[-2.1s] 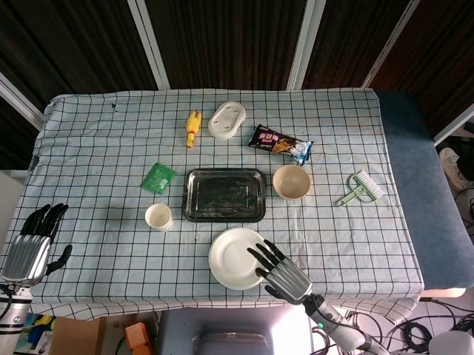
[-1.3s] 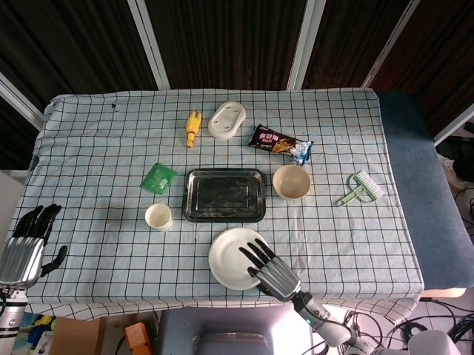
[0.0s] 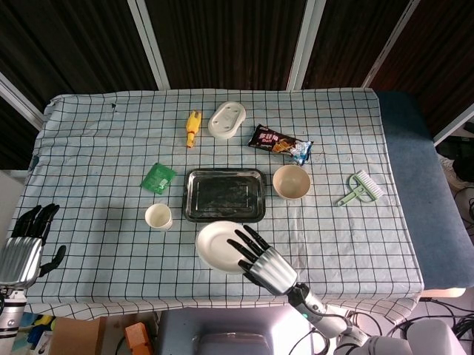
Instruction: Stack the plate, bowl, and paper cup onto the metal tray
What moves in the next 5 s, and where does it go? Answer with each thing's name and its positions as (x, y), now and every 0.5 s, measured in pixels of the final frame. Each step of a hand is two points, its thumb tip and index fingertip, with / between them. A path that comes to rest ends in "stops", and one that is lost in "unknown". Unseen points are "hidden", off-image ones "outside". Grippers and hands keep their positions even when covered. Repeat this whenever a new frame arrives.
white plate: (225, 247) (231, 205) (231, 192) (226, 192) stops
beige bowl: (291, 182) (291, 182) (291, 182) (291, 182) (291, 182) (291, 182) (291, 182) (291, 182) (290, 181) (276, 176) (247, 177)
right robot hand: (244, 273)/(239, 263) (242, 229)/(236, 221) (234, 213)/(229, 203) (228, 213)/(220, 201) (228, 216)/(216, 194) (232, 223)/(212, 188) (273, 217)/(256, 180) (296, 210)/(287, 183) (297, 202)/(293, 186) (281, 194)/(278, 181) (254, 195)/(250, 183)

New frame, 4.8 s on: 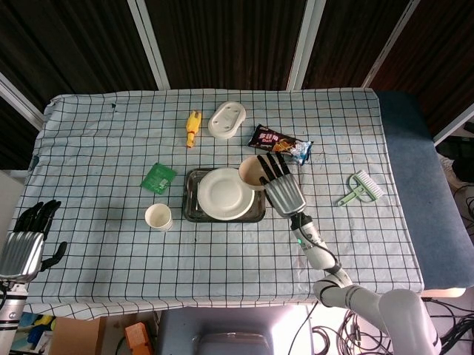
beige bowl: (258, 172) (232, 184) (229, 186) stops
white paper cup: (159, 217) (159, 217) (159, 217) (159, 217) (159, 217) (159, 217) (159, 217) (161, 214) (171, 204) (196, 187) (208, 180)
left robot hand: (64, 243)/(60, 202) (63, 244)/(58, 204) (63, 244)/(59, 204) (67, 244)/(64, 204) (88, 242)/(90, 205) (135, 239)/(143, 213) (152, 232)/(158, 215) (160, 227)/(162, 219) (165, 219)/(168, 212) (186, 208)/(193, 196) (202, 194)/(205, 186)
right robot hand: (265, 191)/(261, 178) (237, 201)/(232, 189) (230, 205)/(222, 192) (233, 214)/(218, 186) (307, 232)/(300, 195) (402, 262)/(411, 220) (412, 261)/(425, 219) (415, 260)/(429, 219) (417, 261)/(431, 219) (420, 260)/(435, 218) (429, 259)/(448, 218)

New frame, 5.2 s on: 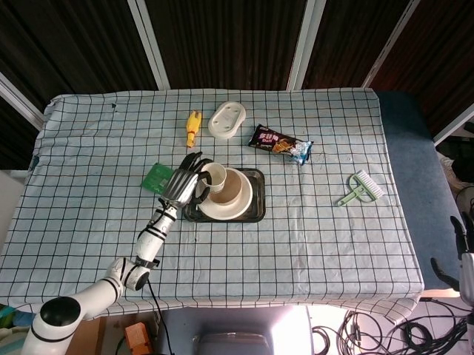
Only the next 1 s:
white paper cup: (213, 177) (218, 183) (227, 186)
left robot hand: (208, 189)/(210, 183) (213, 194)/(215, 187) (216, 200)/(224, 166)

